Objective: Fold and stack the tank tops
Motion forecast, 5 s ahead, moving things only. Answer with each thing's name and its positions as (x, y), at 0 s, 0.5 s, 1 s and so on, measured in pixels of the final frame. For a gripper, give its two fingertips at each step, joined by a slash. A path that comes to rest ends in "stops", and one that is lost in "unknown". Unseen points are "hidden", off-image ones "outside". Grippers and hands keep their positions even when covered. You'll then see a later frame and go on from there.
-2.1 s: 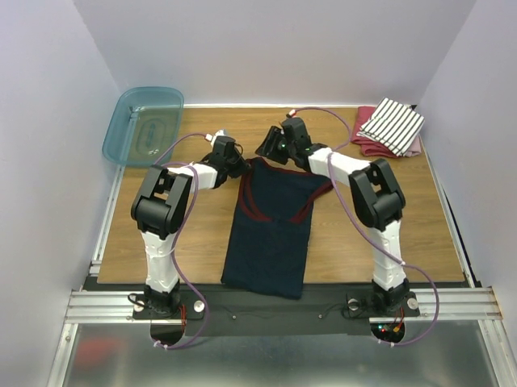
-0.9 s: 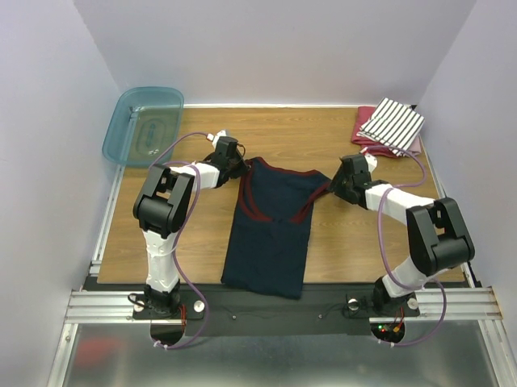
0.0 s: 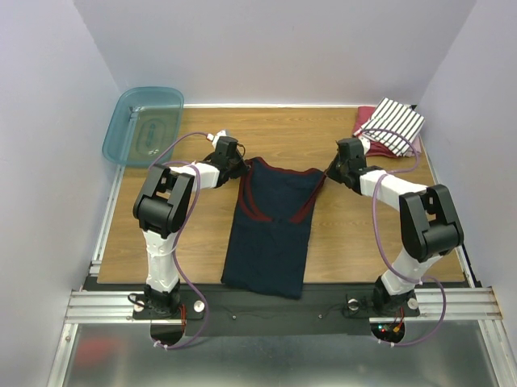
navy tank top with maroon trim and number 23: (272, 227) (273, 227) (273, 225) (274, 216) stops
robot's left gripper: (249, 168)/(249, 168) (248, 168)/(249, 168) (248, 168)/(248, 167) (246, 155)/(248, 154) (246, 139)/(249, 137) (216, 147)/(217, 147) (233, 150)/(233, 150) (241, 149)/(241, 149) (244, 150)/(245, 149) (240, 142)/(245, 139) (238, 189)/(246, 185)
robot's right gripper: (330, 171)/(330, 171) (315, 160)/(315, 160) (299, 167)/(299, 167) (291, 158)/(296, 159) (288, 143)/(303, 145) (296, 160)/(304, 162) (298, 166)/(306, 167) (298, 167)/(306, 169) (298, 168)/(306, 169) (295, 165)/(308, 167) (306, 233)/(320, 237)

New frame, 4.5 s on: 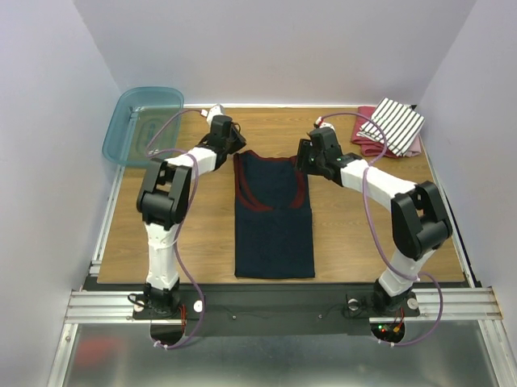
navy tank top with maroon trim and number 23: (274, 216) (274, 216) (274, 216) (274, 216) (273, 216) (269, 217) (266, 215) (261, 203) (258, 178) (260, 174) (265, 186)
robot's left gripper: (240, 142)/(245, 139) (238, 189)/(246, 185) (228, 262)/(240, 256) (228, 276)/(241, 271) (235, 274)/(246, 269) (241, 271)/(241, 271) (246, 278)/(246, 278) (249, 235)/(249, 235) (232, 182)/(232, 182) (227, 141)/(227, 141) (237, 162)/(237, 162)
robot's right gripper: (295, 165)/(308, 167) (306, 233)/(320, 237) (311, 268)/(323, 275) (308, 275)/(320, 282) (308, 274)/(315, 280) (310, 272)/(310, 272) (300, 262)/(300, 262) (293, 226)/(293, 226) (287, 173)/(287, 173) (274, 142)/(274, 142) (279, 162)/(279, 162)

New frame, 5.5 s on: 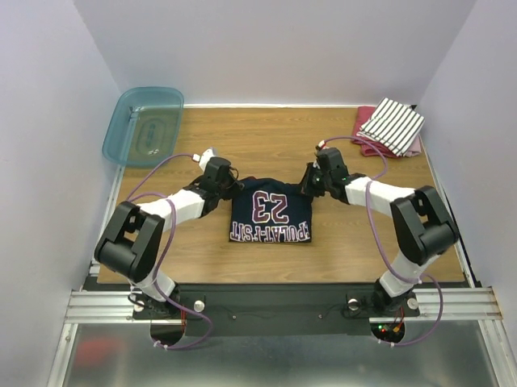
navy tank top with maroon trim and number 23: (271, 211) (274, 202) (268, 181) (269, 181) (270, 180) (282, 182) (293, 185) (293, 185) (293, 185) (291, 184) (287, 181)
robot's left gripper: (242, 186)/(242, 186) (242, 174)/(242, 174) (243, 154)/(245, 152) (228, 134)/(240, 127) (247, 176)/(248, 176) (268, 194)/(269, 194) (289, 185)/(289, 185) (243, 183)/(244, 183) (261, 168)/(262, 167) (278, 173)/(279, 173) (270, 172)/(271, 172)
robot's right gripper: (295, 190)/(295, 190) (300, 174)/(300, 174) (301, 166)/(304, 166) (303, 147)/(318, 153) (294, 163)/(302, 166) (285, 151)/(295, 153) (280, 141)/(299, 144) (252, 161)/(269, 161) (278, 164)/(289, 166) (311, 180)/(317, 185) (313, 170)/(321, 179)

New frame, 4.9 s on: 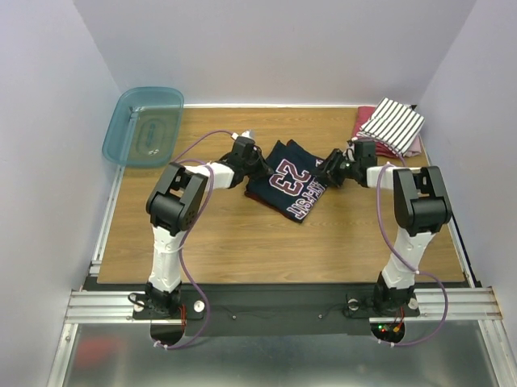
navy tank top with maroon trim and number 23: (288, 181) (284, 181) (287, 185) (295, 179) (317, 161) (333, 140) (363, 113) (377, 123) (385, 129) stops
robot's left gripper: (271, 172)/(272, 171) (265, 177)/(265, 177) (271, 184)/(271, 184) (273, 185)/(274, 185) (267, 142)/(272, 140) (254, 158)/(258, 156) (256, 162)/(260, 161) (258, 164)/(262, 163) (257, 161)/(260, 159) (232, 174)/(236, 173) (226, 182)/(231, 182)
robot's right gripper: (311, 172)/(317, 179) (323, 182)/(335, 193) (302, 188)/(315, 198) (312, 184)/(313, 184) (337, 155)/(337, 155) (354, 119)/(355, 119) (374, 94)/(375, 94) (396, 112)/(411, 110) (384, 107)/(412, 115) (313, 185)/(338, 188) (325, 189)/(349, 195)

